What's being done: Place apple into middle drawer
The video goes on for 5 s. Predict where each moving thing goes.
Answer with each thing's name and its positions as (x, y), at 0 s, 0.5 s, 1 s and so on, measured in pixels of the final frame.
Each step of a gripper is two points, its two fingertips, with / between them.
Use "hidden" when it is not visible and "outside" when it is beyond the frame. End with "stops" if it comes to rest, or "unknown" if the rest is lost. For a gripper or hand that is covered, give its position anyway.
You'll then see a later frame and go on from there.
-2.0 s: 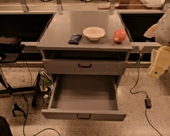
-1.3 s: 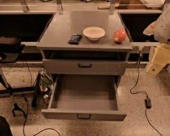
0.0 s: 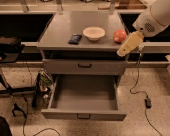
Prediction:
red apple: (120, 36) (120, 36) (120, 36) (120, 36) (120, 36) (120, 36) (120, 36) (118, 37) (115, 39) (117, 41) (120, 43)
robot gripper: (120, 54)/(120, 50) (116, 52)/(117, 48) (112, 46)/(113, 41) (111, 43)/(112, 38) (112, 39)/(112, 35) (110, 37)/(110, 33) (107, 36)/(107, 32) (105, 38)/(106, 34) (107, 40)/(107, 36) (108, 42)/(109, 38) (110, 44)/(110, 40)

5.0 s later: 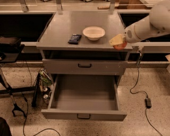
red apple: (120, 43) (109, 52) (99, 59) (89, 65) (84, 69) (83, 73) (83, 82) (80, 91) (78, 96) (78, 98) (78, 100)
robot gripper: (110, 44)/(110, 40) (100, 54)/(101, 50) (90, 62)/(92, 57) (81, 69)/(83, 64) (77, 73)/(78, 68) (76, 77)/(77, 72) (76, 86)/(78, 81) (74, 94)/(75, 89) (71, 99)/(73, 94) (71, 101)/(73, 96) (72, 102)/(73, 97)

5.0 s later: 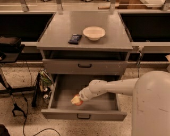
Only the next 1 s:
red apple: (78, 100) (78, 101) (77, 104)

